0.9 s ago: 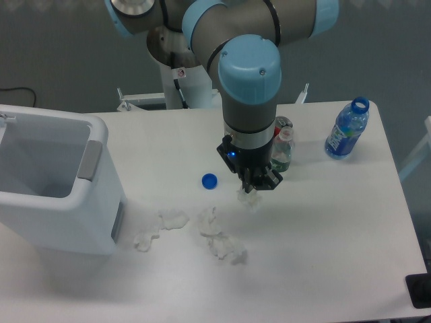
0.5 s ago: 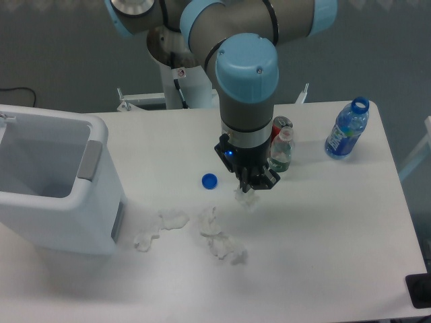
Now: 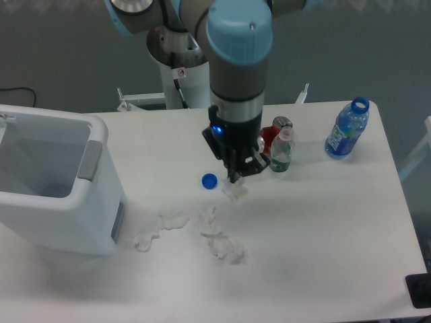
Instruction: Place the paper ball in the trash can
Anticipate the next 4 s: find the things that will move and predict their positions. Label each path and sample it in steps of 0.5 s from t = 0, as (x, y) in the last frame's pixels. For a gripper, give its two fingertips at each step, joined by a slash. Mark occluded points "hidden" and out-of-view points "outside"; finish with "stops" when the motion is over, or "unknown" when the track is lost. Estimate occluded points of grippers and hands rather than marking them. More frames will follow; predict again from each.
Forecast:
white crumpled paper ball: (234, 190) (181, 169) (105, 157) (47, 147) hidden hidden hidden hidden hidden
gripper: (238, 177)/(238, 177) (180, 152)/(180, 152) (103, 144)/(103, 144) (46, 134)/(43, 131) (48, 142)/(22, 109) (106, 153)/(74, 125) (211, 168)/(178, 144) (247, 196)/(218, 169) unknown

